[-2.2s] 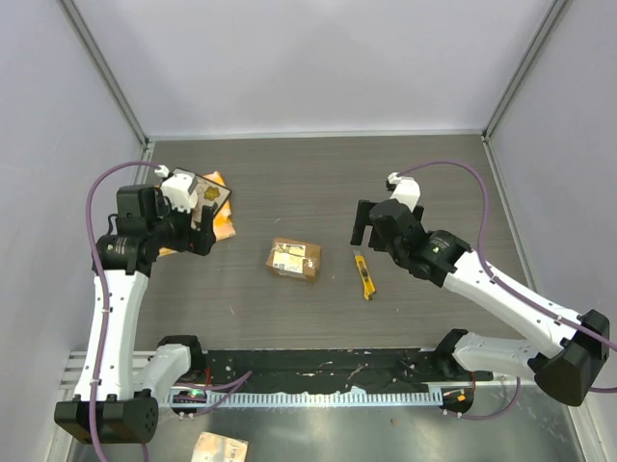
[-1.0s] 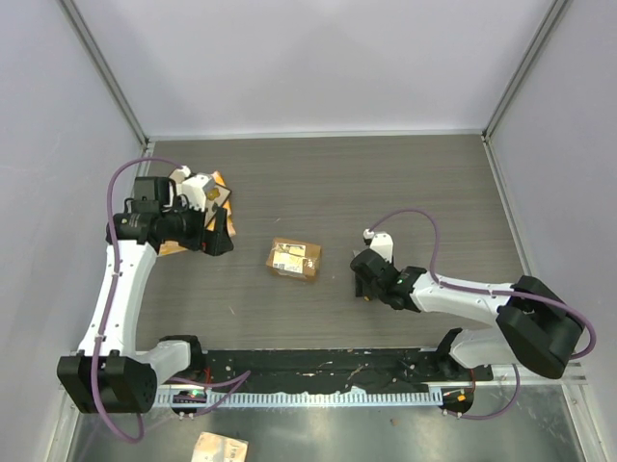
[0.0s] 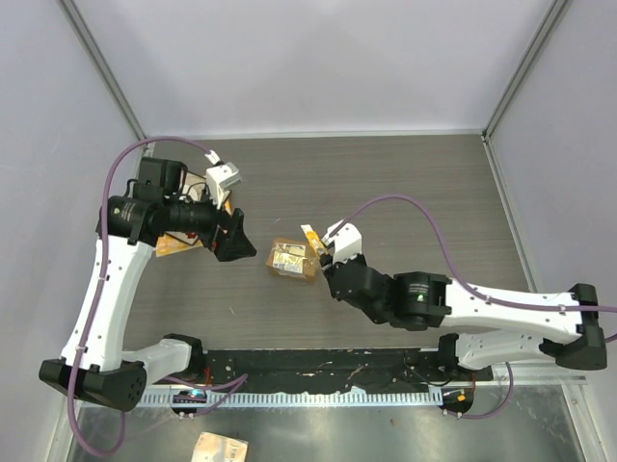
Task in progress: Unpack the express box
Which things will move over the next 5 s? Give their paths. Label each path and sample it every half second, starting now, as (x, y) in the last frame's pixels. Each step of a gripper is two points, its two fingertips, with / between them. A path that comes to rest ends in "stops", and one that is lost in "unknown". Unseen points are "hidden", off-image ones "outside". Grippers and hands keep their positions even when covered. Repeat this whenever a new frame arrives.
yellow utility knife: (316, 245) (301, 262) (289, 282) (289, 275) (288, 278) (291, 268) (296, 210) (277, 157) (274, 170) (276, 187) (276, 192)
robot's left gripper: (239, 228)/(257, 251) (261, 230)/(263, 264) (275, 242)/(271, 277) (282, 258)/(275, 287) (286, 281)/(285, 283) (290, 271)/(289, 273) (297, 231)/(297, 233) (259, 155)/(259, 155) (261, 181)/(261, 182) (267, 197)/(266, 198) (269, 203)/(269, 204)
robot's right gripper: (326, 270)/(335, 264) (319, 296)/(325, 286) (308, 296)/(313, 286) (311, 288)/(315, 278) (308, 291)/(311, 281) (313, 286)/(332, 258) (360, 271)/(389, 241) (308, 215)/(341, 198) (278, 221)/(290, 202) (272, 200)/(279, 186) (269, 198)/(271, 193)

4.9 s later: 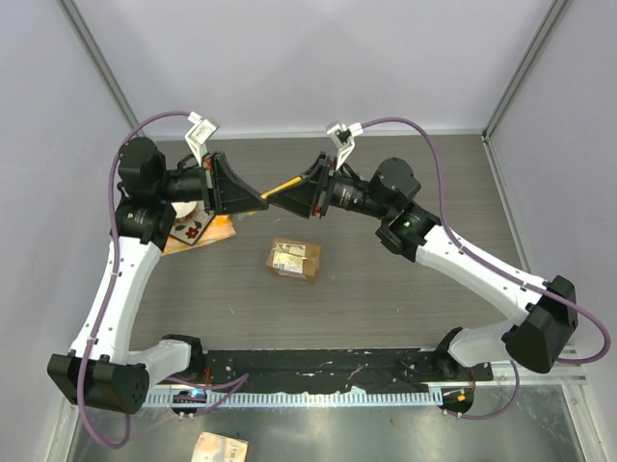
yellow utility knife: (275, 192) (282, 198) (286, 202) (286, 203) (290, 205) (319, 209) (330, 213) (330, 226) (324, 238) hidden (305, 228)
robot's left gripper: (269, 202)/(268, 203) (270, 208)/(269, 212) (269, 215)/(269, 216) (269, 219)/(268, 219) (270, 217)/(266, 228) (248, 234)/(266, 236) (249, 258)/(269, 268) (252, 256)/(271, 266) (255, 249)/(273, 258) (257, 236)/(273, 246) (261, 242)/(275, 247)
robot's right gripper: (269, 198)/(271, 192) (274, 203)/(275, 201) (280, 208)/(281, 205) (274, 209)/(277, 203) (270, 209)/(272, 207) (310, 209)/(314, 206) (323, 210)/(328, 208) (323, 222)/(328, 220) (319, 242)/(324, 240) (319, 216)/(324, 213) (292, 223)/(297, 220)

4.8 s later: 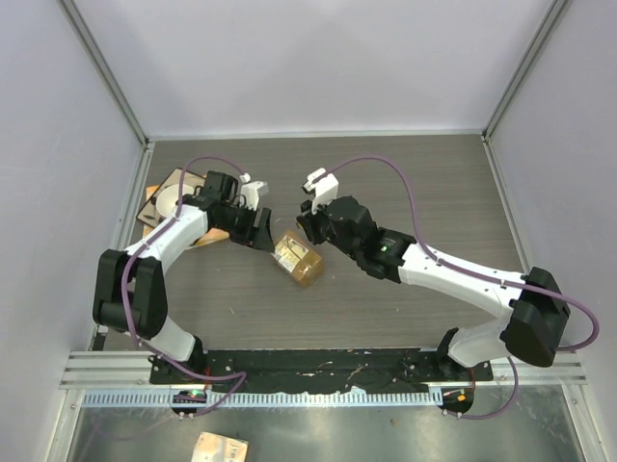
brown cardboard express box: (298, 259) (297, 260) (297, 261) (297, 261) (297, 264) (302, 267) (303, 270) (299, 279) (298, 287) stops
yellow utility knife: (308, 226) (297, 233) (290, 235) (287, 236) (288, 239) hidden hidden hidden hidden hidden hidden
robot's left gripper: (259, 244)/(275, 249) (263, 241)/(274, 245) (265, 243)/(274, 245) (265, 244)/(274, 246) (268, 245)/(273, 246) (277, 245)/(278, 245) (280, 246)/(281, 246) (275, 242)/(275, 242) (275, 237)/(281, 239) (282, 249)/(291, 253) (285, 263)/(287, 264)
robot's right gripper: (300, 218)/(305, 215) (287, 228)/(291, 224) (279, 228)/(283, 224) (278, 231)/(282, 228) (280, 232)/(284, 229) (287, 241)/(291, 238) (294, 252)/(299, 248) (291, 265)/(296, 262) (297, 277)/(302, 274) stops

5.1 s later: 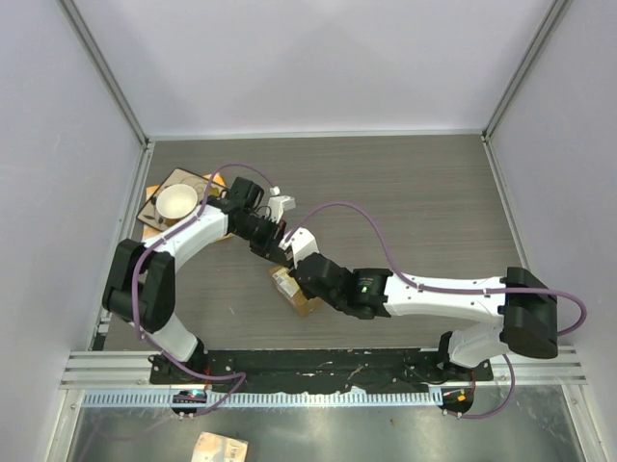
brown cardboard express box: (297, 289) (294, 291) (292, 291) (291, 292) (287, 270) (285, 268) (285, 269) (287, 269) (289, 268) (293, 263) (293, 263)
yellow utility knife: hidden (300, 278) (300, 282) (303, 286) hidden hidden (335, 277) (337, 256) (331, 245) (312, 232) hidden
robot's left gripper: (285, 263)/(286, 263) (284, 263)/(285, 263) (282, 263)/(282, 263) (281, 266)/(282, 266) (274, 247)/(275, 248) (263, 241)/(275, 247) (267, 225)/(277, 250) (276, 230)/(277, 263) (287, 242)/(281, 278) (285, 242)/(277, 277) (284, 247)/(283, 284)
robot's right gripper: (296, 276)/(300, 272) (299, 286)/(303, 282) (301, 293)/(305, 289) (305, 297)/(310, 293) (324, 317)/(329, 313) (339, 277)/(345, 275) (330, 272)/(335, 271) (336, 250)/(341, 250) (326, 241)/(330, 242) (306, 224)/(310, 225) (291, 227)/(295, 228)

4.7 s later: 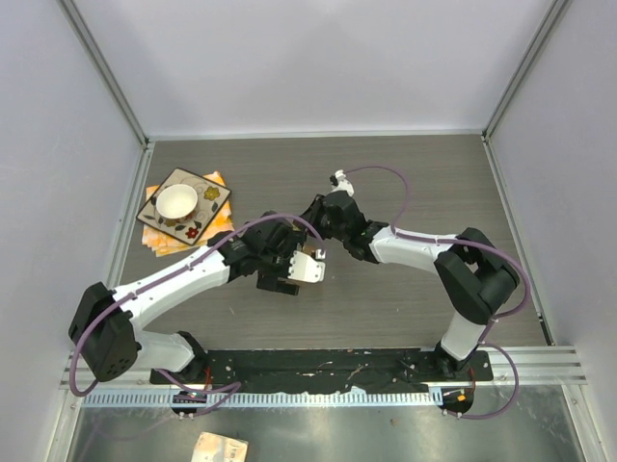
brown cardboard express box: (294, 263) (291, 263) (290, 263) (292, 264) (291, 265) (290, 270) (286, 268) (279, 262) (282, 308) (285, 319) (292, 324)
yellow utility knife: (307, 228) hidden hidden hidden hidden hidden hidden (352, 231) (367, 249) (355, 267) (324, 282)
robot's left gripper: (286, 244)/(280, 280) (284, 240)/(285, 277) (293, 232)/(294, 269) (295, 231)/(293, 266) (299, 229)/(295, 265) (292, 240)/(289, 267) (286, 241)/(285, 251) (269, 235)/(269, 236) (282, 280)/(282, 281) (290, 290)/(290, 291) (298, 292)/(298, 294)
robot's right gripper: (295, 223)/(299, 225) (294, 226)/(298, 228) (309, 232)/(313, 233) (306, 233)/(309, 234) (301, 235)/(304, 236) (295, 242)/(298, 244) (303, 241)/(307, 242) (345, 226)/(349, 227) (357, 248)/(359, 244) (346, 267)/(347, 261) (309, 292)/(308, 284)

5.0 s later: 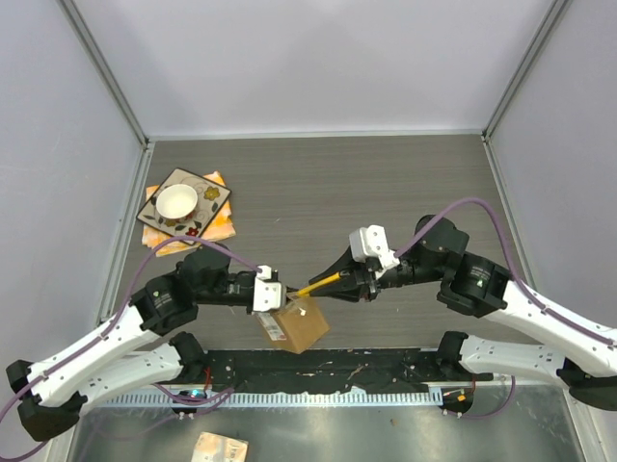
brown cardboard express box: (293, 324) (292, 333) (295, 335) (295, 337) (295, 339) (295, 338) (304, 331) (309, 315) (309, 293) (296, 272) (278, 265)
yellow utility knife: (321, 283) (325, 285) (317, 297) (310, 301) (305, 303) (298, 304) (303, 305) (318, 296) (339, 278) (352, 263) hidden
robot's left gripper: (298, 293)/(298, 294) (299, 304)/(299, 305) (304, 303)/(304, 305) (304, 304)/(304, 306) (304, 305)/(304, 307) (304, 304)/(304, 306) (304, 301)/(304, 303) (302, 297)/(302, 299) (295, 289)/(295, 291) (284, 268)/(284, 269) (264, 249)/(265, 249)
robot's right gripper: (310, 291)/(309, 283) (316, 294)/(314, 285) (310, 308)/(307, 299) (301, 311)/(298, 303) (296, 312)/(293, 303) (292, 309)/(289, 301) (292, 312)/(290, 304) (324, 310)/(322, 302) (333, 288)/(334, 281) (346, 255)/(350, 249) (330, 273)/(334, 269)

